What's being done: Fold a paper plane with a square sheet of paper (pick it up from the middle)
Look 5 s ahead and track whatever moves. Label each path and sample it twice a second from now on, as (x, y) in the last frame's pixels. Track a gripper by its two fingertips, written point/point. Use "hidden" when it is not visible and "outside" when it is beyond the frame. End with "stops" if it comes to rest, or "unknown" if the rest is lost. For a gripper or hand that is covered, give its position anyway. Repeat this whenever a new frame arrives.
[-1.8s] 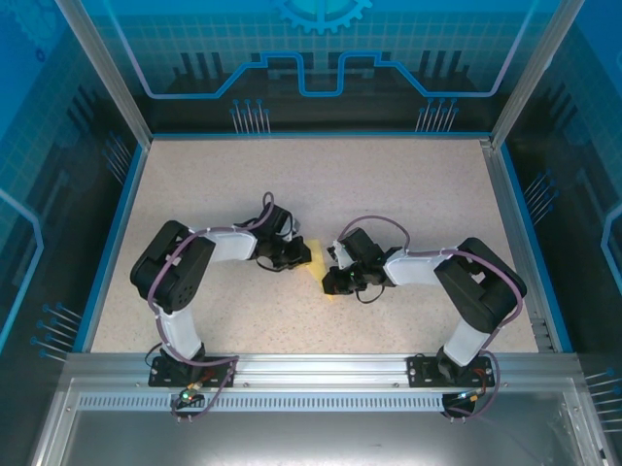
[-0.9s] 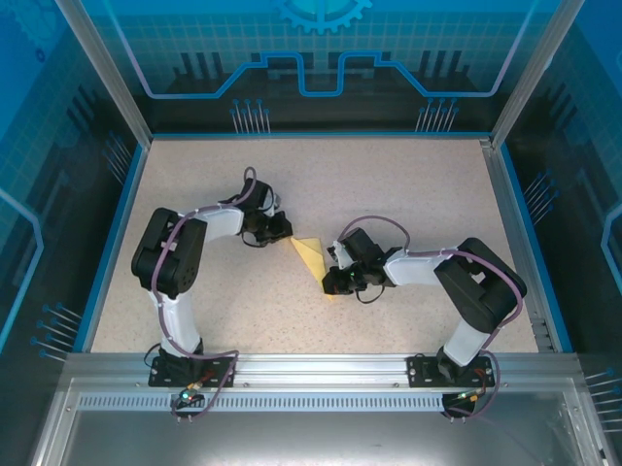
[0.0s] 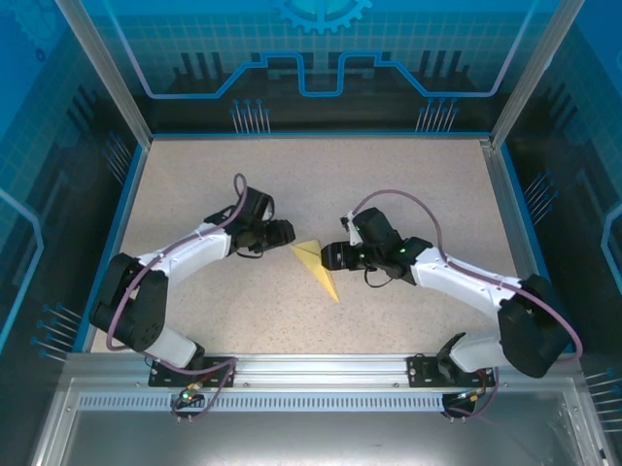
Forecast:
yellow paper plane: (317, 264) (317, 264) (317, 264) (316, 263) (328, 248) (344, 255) (340, 263) (335, 266) stops
robot's left gripper: (273, 242)/(290, 236) (297, 264)/(322, 259) (301, 267)/(318, 262) (304, 271)/(308, 270) (313, 250)/(314, 250) (332, 250)/(332, 250) (327, 266)/(328, 266) (323, 268)/(324, 268) (323, 268)/(324, 268) (320, 268)/(323, 267) (293, 257)/(303, 253)
robot's right gripper: (324, 257)/(343, 255) (362, 264)/(388, 267) (364, 266)/(390, 270) (364, 268)/(390, 273) (367, 264)/(393, 269) (370, 255)/(393, 260) (346, 273)/(365, 275) (329, 274)/(346, 274) (331, 278)/(345, 278) (331, 276)/(342, 276) (335, 280)/(341, 280)

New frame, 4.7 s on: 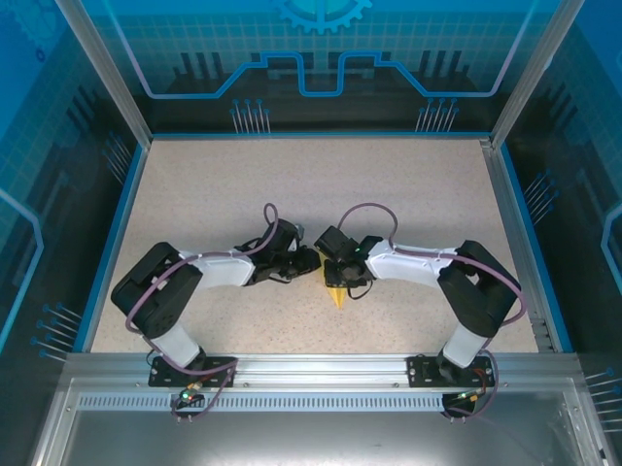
yellow paper plane: (333, 268) (333, 268) (331, 265) (325, 251) (319, 239) stops
robot's left gripper: (313, 265)/(319, 263) (272, 256)/(290, 247) (241, 265)/(269, 252) (231, 269)/(263, 256) (230, 270)/(262, 257) (226, 267)/(259, 255) (195, 235)/(231, 223) (175, 237)/(209, 227) (193, 224)/(226, 220) (200, 221)/(232, 218) (202, 219)/(234, 218)
robot's right gripper: (333, 279)/(342, 279) (337, 279)/(340, 279) (336, 277)/(338, 277) (323, 247)/(326, 247) (318, 250)/(324, 249) (316, 247)/(327, 246) (359, 196)/(397, 198) (427, 225)/(463, 232) (418, 223)/(453, 224) (406, 223)/(439, 221) (406, 219)/(440, 217)

